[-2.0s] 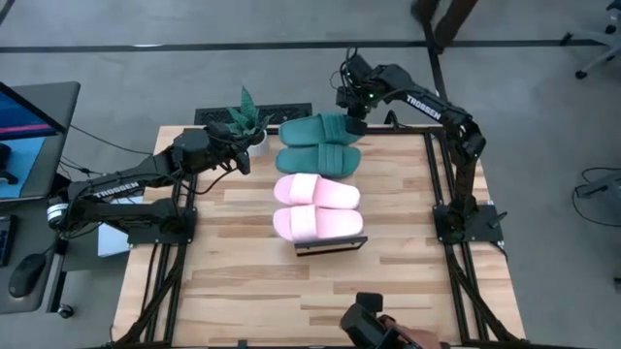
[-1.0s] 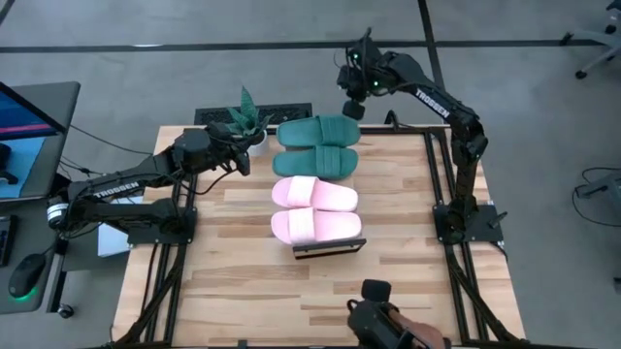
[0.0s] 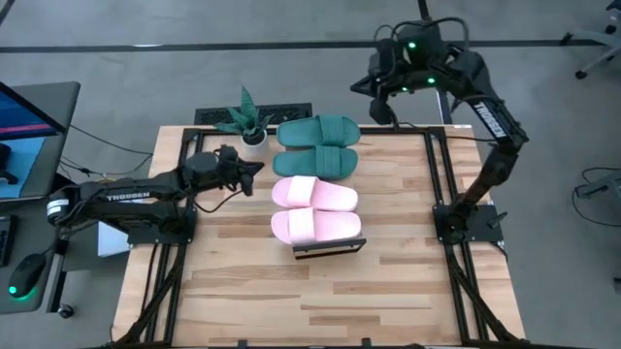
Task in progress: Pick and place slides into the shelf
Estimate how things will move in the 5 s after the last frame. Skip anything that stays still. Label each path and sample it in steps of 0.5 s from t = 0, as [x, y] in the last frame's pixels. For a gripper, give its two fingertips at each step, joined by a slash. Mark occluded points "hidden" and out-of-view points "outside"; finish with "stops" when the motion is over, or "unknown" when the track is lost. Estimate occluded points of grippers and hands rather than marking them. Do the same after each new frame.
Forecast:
robot's left gripper: [264, 164]/[264, 164] [268, 151]/[268, 151] [271, 139]/[271, 139] [269, 139]/[269, 139] [269, 148]/[269, 148] [267, 149]/[270, 149] [266, 157]/[270, 157] [268, 160]/[272, 160] [266, 159]/[270, 159] [266, 157]/[271, 158] [252, 137]/[256, 139]
robot's right gripper: [351, 89]/[351, 89] [373, 87]/[373, 87] [385, 86]/[385, 86] [394, 88]/[394, 88] [402, 100]/[402, 100] [406, 107]/[406, 107] [406, 108]/[406, 108] [406, 108]/[406, 108] [405, 112]/[405, 112] [388, 127]/[388, 127] [378, 140]/[378, 140]

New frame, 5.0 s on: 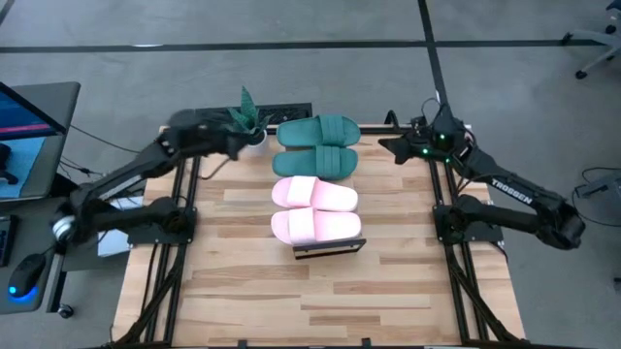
robot's left gripper: [252, 137]/[256, 139] [198, 132]/[200, 135] [204, 145]/[205, 147] [206, 147]/[206, 149] stops
robot's right gripper: [378, 140]/[378, 140] [382, 146]/[382, 146] [366, 160]/[366, 160] [361, 159]/[363, 158] [357, 158]/[361, 157] stops

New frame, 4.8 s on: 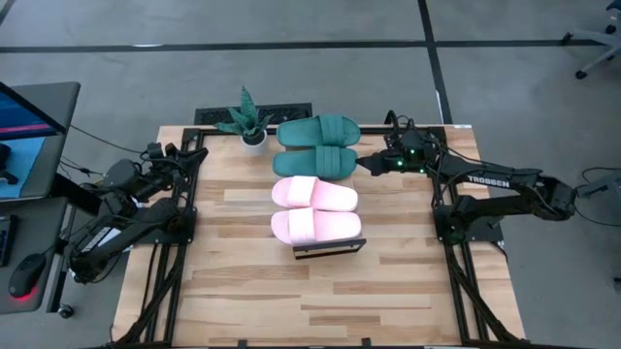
robot's right gripper: [355, 160]/[359, 159] [355, 160]/[359, 159] [352, 161]/[356, 160] [346, 159]/[349, 158] [347, 164]/[349, 164] [347, 166]/[349, 166] [351, 167]/[353, 166] [350, 170]/[352, 170] [351, 170]/[352, 169] [351, 171]/[353, 169] [353, 165]/[357, 163]

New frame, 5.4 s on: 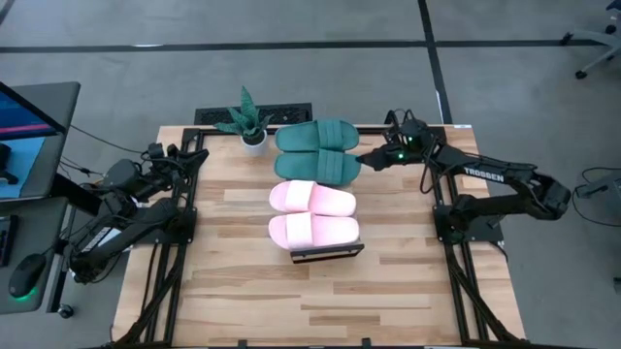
robot's left gripper: [208, 151]/[209, 152] [208, 151]/[209, 152] [228, 146]/[228, 146] [246, 153]/[246, 153] [266, 158]/[266, 158] [275, 158]/[275, 158] [278, 163]/[278, 163] [278, 170]/[278, 170] [264, 153]/[264, 153] [261, 134]/[261, 134] [276, 126]/[276, 126]
robot's right gripper: [355, 159]/[360, 156] [363, 139]/[368, 137] [368, 114]/[371, 111] [366, 123]/[366, 123] [366, 121]/[366, 121] [382, 109]/[382, 109] [389, 110]/[389, 110] [389, 111]/[389, 111] [386, 110]/[386, 110] stops

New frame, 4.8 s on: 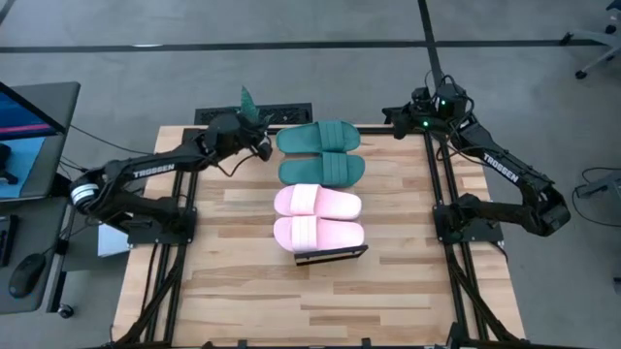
robot's left gripper: [268, 125]/[268, 125] [276, 125]/[276, 125] [275, 126]/[275, 126] [275, 127]/[275, 127] [279, 131]/[279, 131] [284, 136]/[284, 136] [285, 141]/[285, 141] [267, 116]/[267, 116] [243, 110]/[243, 110] [245, 117]/[245, 117] [245, 117]/[245, 117]
robot's right gripper: [382, 110]/[382, 110] [382, 111]/[382, 111] [382, 111]/[382, 111] [382, 111]/[382, 111] [382, 111]/[382, 111] [382, 111]/[382, 111] [382, 110]/[382, 110] [384, 106]/[384, 106] [364, 109]/[364, 108] [356, 108]/[356, 108] [355, 117]/[355, 117]

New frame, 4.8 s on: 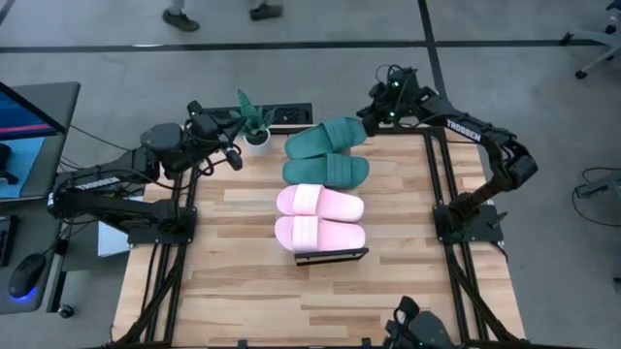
robot's left gripper: [245, 117]/[245, 117] [246, 118]/[246, 118] [246, 119]/[246, 119] [246, 120]/[246, 120] [243, 129]/[243, 129] [233, 145]/[233, 145] [227, 167]/[227, 167] [225, 184]/[225, 184] [231, 199]/[231, 199] [236, 211]/[236, 211] [238, 218]/[238, 218]
robot's right gripper: [357, 113]/[357, 113] [352, 123]/[352, 123] [351, 128]/[351, 128] [358, 123]/[358, 123] [369, 113]/[369, 113] [377, 136]/[377, 136] [373, 163]/[373, 163] [376, 183]/[376, 183] [386, 204]/[386, 204] [384, 214]/[384, 214] [384, 218]/[384, 218]

